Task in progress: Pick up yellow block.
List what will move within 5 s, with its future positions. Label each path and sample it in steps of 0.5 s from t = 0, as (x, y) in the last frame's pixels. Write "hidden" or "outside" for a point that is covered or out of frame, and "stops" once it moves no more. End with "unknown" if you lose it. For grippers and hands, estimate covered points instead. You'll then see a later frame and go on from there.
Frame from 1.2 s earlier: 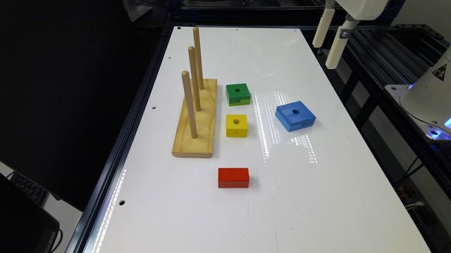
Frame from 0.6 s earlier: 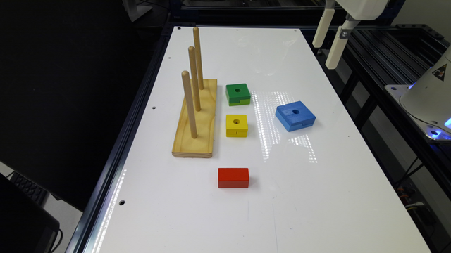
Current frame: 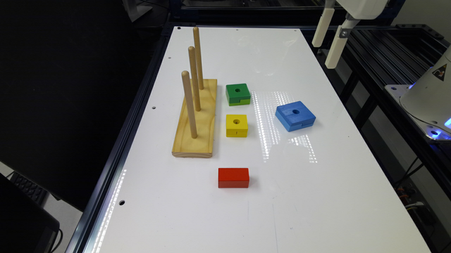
gripper: (324, 47) (323, 47) (317, 45) (289, 57) (286, 59) (285, 59) (277, 60) (260, 61) (258, 62) (257, 62) (251, 82)

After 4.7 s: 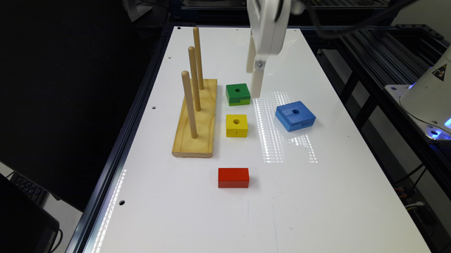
yellow block: (237, 126) (237, 126) (237, 126) (237, 126) (237, 126) (237, 126) (237, 126) (237, 126) (237, 123) (237, 122) (237, 113)
gripper: (255, 73) (249, 81) (247, 87) (243, 95) (242, 94) (242, 99) (240, 104) (240, 116) (238, 116) (239, 116) (238, 110)

